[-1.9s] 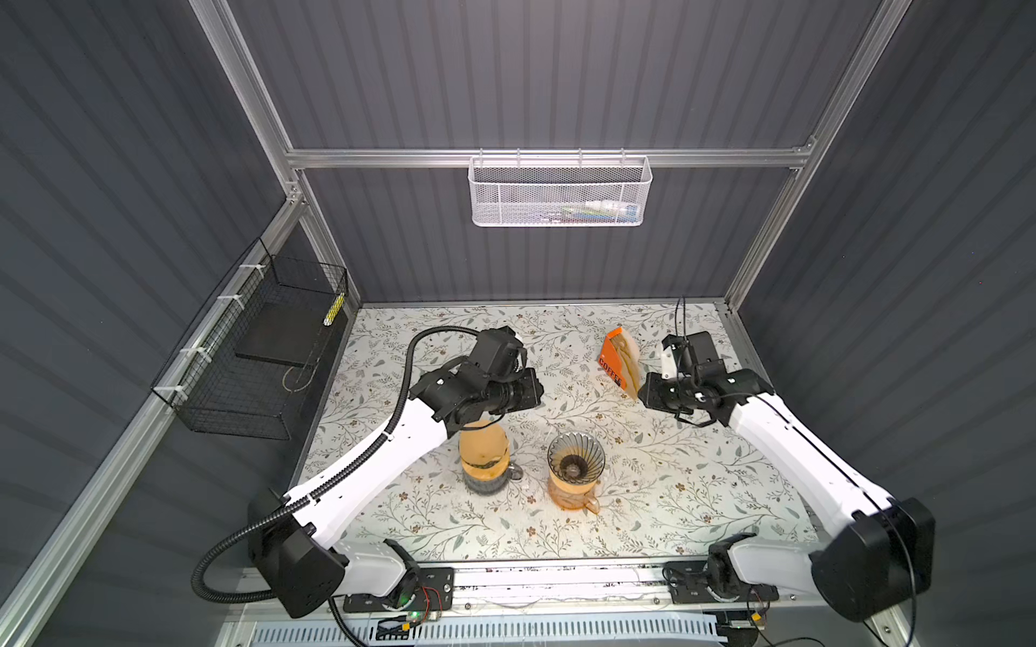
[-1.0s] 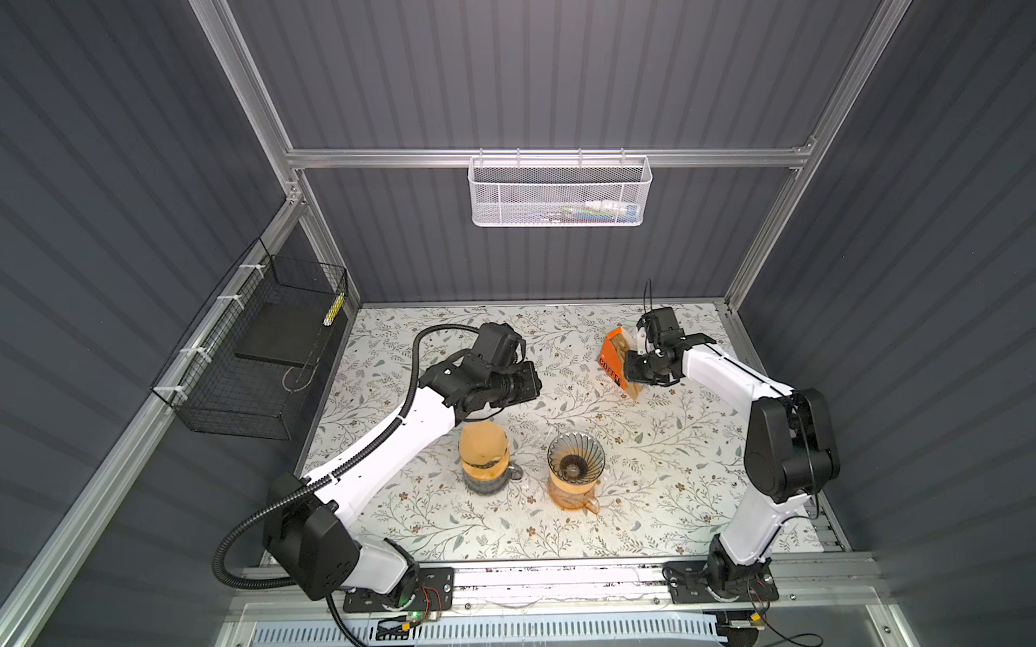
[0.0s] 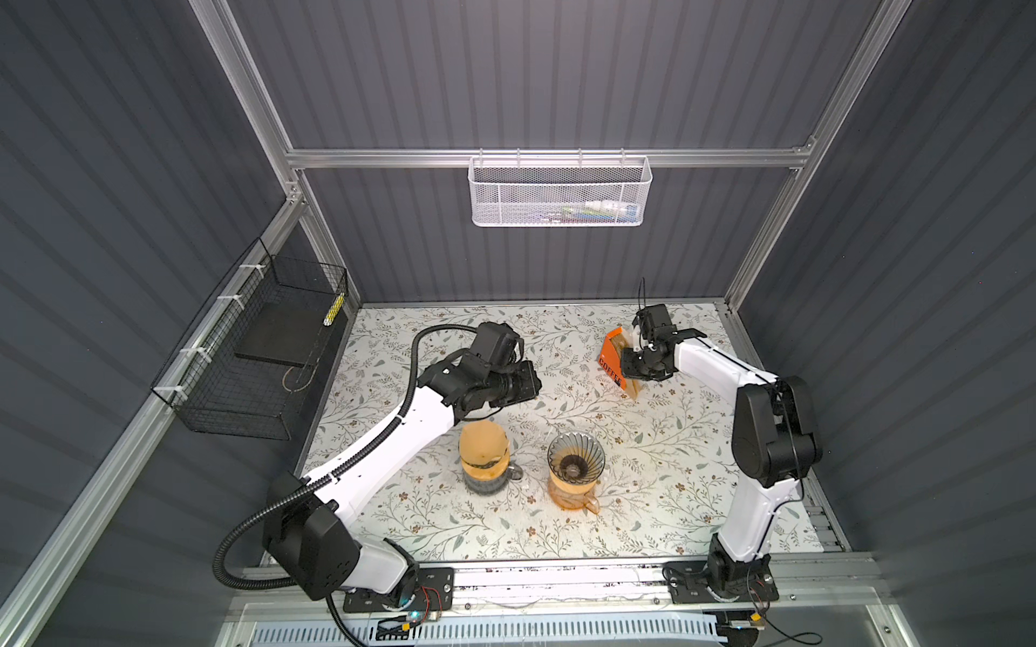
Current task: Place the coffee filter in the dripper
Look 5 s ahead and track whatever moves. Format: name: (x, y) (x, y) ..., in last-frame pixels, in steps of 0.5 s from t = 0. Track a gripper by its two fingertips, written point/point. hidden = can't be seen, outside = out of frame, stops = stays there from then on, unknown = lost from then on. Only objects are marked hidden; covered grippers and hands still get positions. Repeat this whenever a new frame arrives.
brown paper coffee filter: (628, 367) (628, 367) (632, 371) (631, 378) (624, 389) (616, 412) (608, 448) (591, 456) stops
robot's left gripper: (533, 382)/(539, 381) (533, 382)/(538, 380) (533, 384)/(539, 383) (531, 385)/(537, 384) (526, 386)/(532, 385) (509, 396)/(516, 395) (502, 396)/(510, 395) (499, 401)/(507, 400) (505, 407)/(512, 406) (560, 424)/(566, 425) (596, 432)/(602, 433)
robot's right gripper: (623, 372)/(628, 372) (626, 371)/(626, 371) (632, 367)/(633, 367) (637, 377)/(638, 377) (628, 384)/(628, 384) (620, 415)/(620, 415) (605, 445)/(605, 444) (584, 446)/(585, 445) (567, 444)/(575, 441) (592, 423)/(603, 421) (619, 423)/(626, 424)

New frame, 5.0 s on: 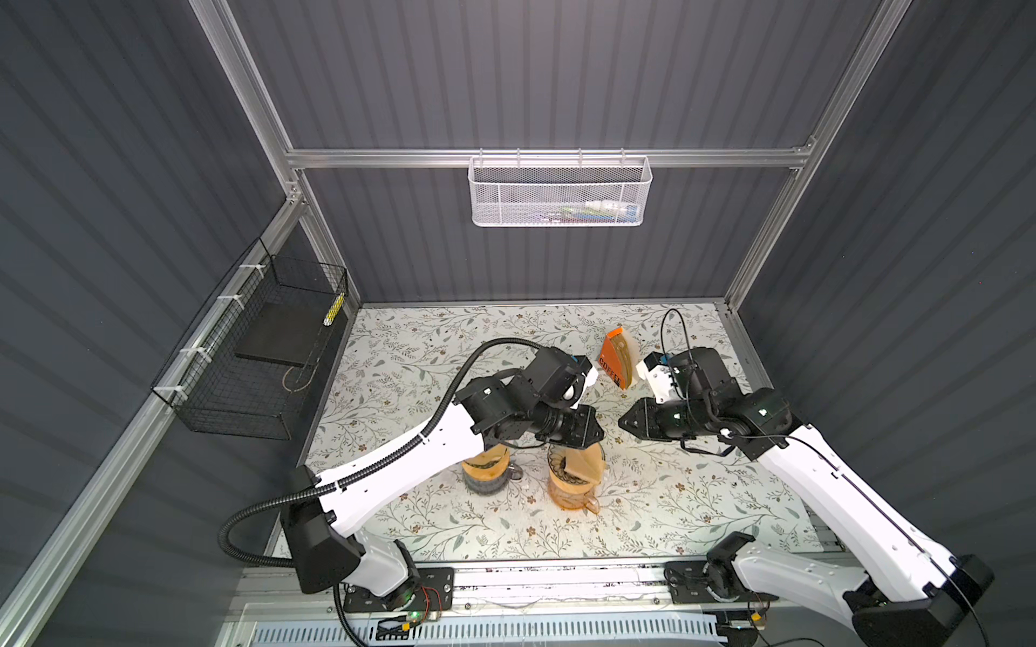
robot's left gripper: (596, 432)/(602, 433) (591, 435)/(595, 436) (578, 443)/(582, 444) (569, 453)/(573, 453) (564, 459)/(568, 459) stops
robot's right gripper: (619, 423)/(626, 424) (603, 432)/(608, 432) (593, 442)/(598, 442) (592, 443)/(595, 443) (593, 446)/(595, 445) (593, 448)/(594, 448) (592, 448)/(593, 448) (588, 442)/(596, 440) (592, 438)/(596, 437) (594, 445)/(595, 445) (594, 446)/(595, 446)

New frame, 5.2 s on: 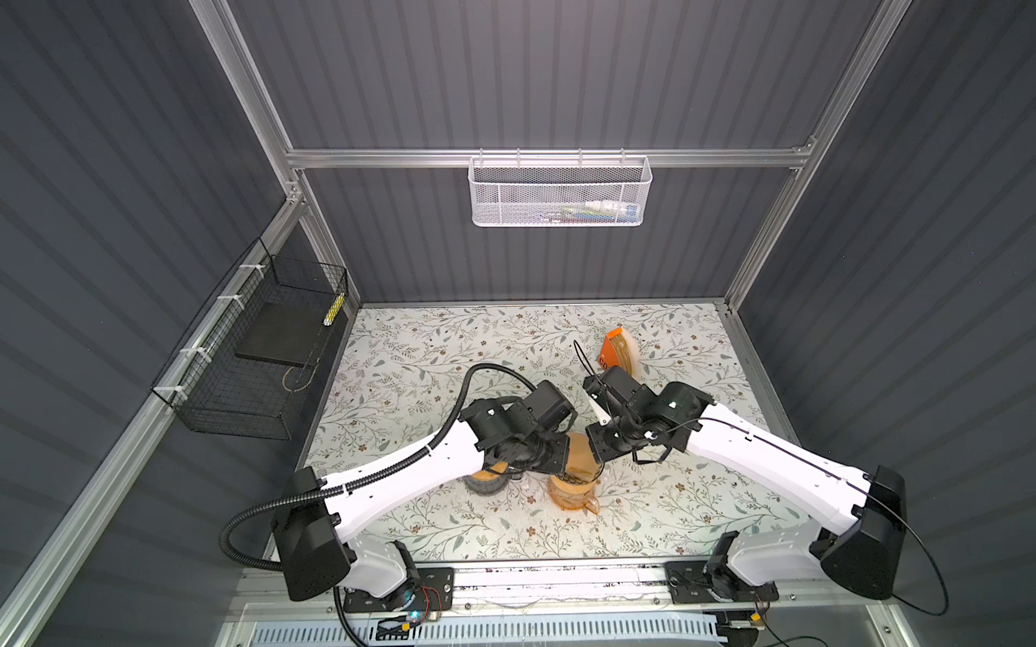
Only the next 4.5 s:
robot's left gripper: (558, 458)/(561, 459) (558, 459)/(560, 459) (559, 458)/(561, 458) (556, 443)/(560, 444) (480, 374)/(525, 369) (404, 355)/(450, 344) (388, 379)/(431, 369) (387, 401)/(426, 393) (397, 398)/(434, 393) (400, 392)/(438, 389)
robot's right gripper: (594, 446)/(595, 446) (594, 447)/(595, 447) (594, 446)/(595, 446) (594, 438)/(596, 437) (606, 393)/(647, 389) (651, 365)/(692, 371) (673, 373)/(714, 384) (680, 387)/(720, 396) (683, 384)/(723, 392) (681, 380)/(721, 387)

